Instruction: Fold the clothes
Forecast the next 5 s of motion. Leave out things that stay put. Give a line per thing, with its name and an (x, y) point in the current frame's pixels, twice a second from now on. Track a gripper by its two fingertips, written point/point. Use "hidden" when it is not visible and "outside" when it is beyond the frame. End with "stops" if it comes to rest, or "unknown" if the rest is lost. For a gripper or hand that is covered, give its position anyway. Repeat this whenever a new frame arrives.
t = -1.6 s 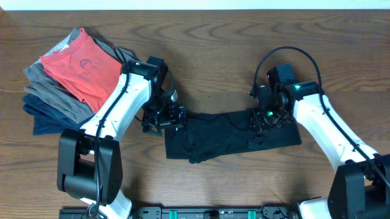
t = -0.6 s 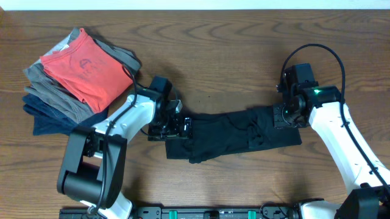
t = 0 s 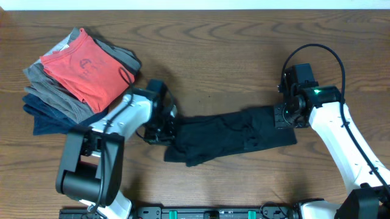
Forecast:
black garment: (227, 134) (214, 128) (213, 124) (227, 125) (230, 125) (230, 125) (229, 126) (214, 116) stops
robot's left gripper: (173, 144)/(174, 144) (145, 117)/(146, 117) (222, 115)/(223, 115) (243, 126)/(244, 126) (226, 119)/(242, 124) (177, 81)/(196, 81) (198, 115)/(214, 116) (187, 133)/(203, 136) (176, 114)/(194, 113) (177, 93)/(203, 93) (192, 107)/(213, 106)
robot's right gripper: (277, 121)/(290, 121) (292, 122)/(305, 123) (292, 123)/(305, 124) (290, 124)/(304, 125) (267, 104)/(282, 104) (227, 112)/(238, 107) (228, 150)/(237, 148) (235, 116)/(250, 115) (241, 111)/(256, 109) (216, 122)/(228, 119) (222, 133)/(234, 131)

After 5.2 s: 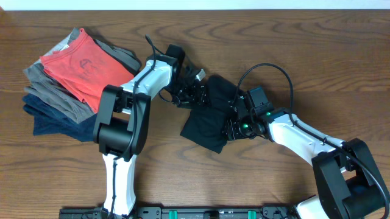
black garment: (213, 114) (185, 77) (132, 53) (78, 42) (68, 58) stops
robot's left gripper: (199, 107)/(211, 106) (196, 88)/(197, 88) (99, 25)/(99, 25) (68, 38)/(69, 37) (28, 59)/(50, 39) (92, 54)/(118, 41) (130, 103)/(161, 100) (108, 116)/(144, 117) (90, 142)/(130, 146) stops
robot's right gripper: (222, 132)/(235, 130) (247, 133)/(261, 133) (262, 128)/(277, 129) (262, 128)/(277, 129) (262, 129)/(278, 130) (247, 112)/(272, 113) (270, 119)/(298, 126) (291, 130)/(324, 134) (294, 146)/(328, 150) (291, 157)/(324, 162) (292, 143)/(329, 139)

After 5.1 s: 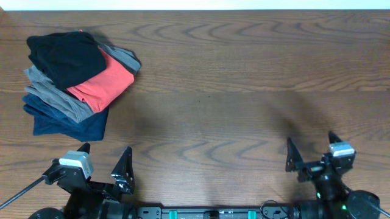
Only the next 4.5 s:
robot's left gripper: (91, 142)/(130, 146) (90, 142)/(130, 146) (90, 142)/(130, 146) (90, 142)/(130, 146) (83, 150)/(120, 143) (95, 133)/(127, 127) (99, 128)/(129, 122) stops
robot's right gripper: (289, 136)/(326, 130) (275, 127)/(307, 120) stops

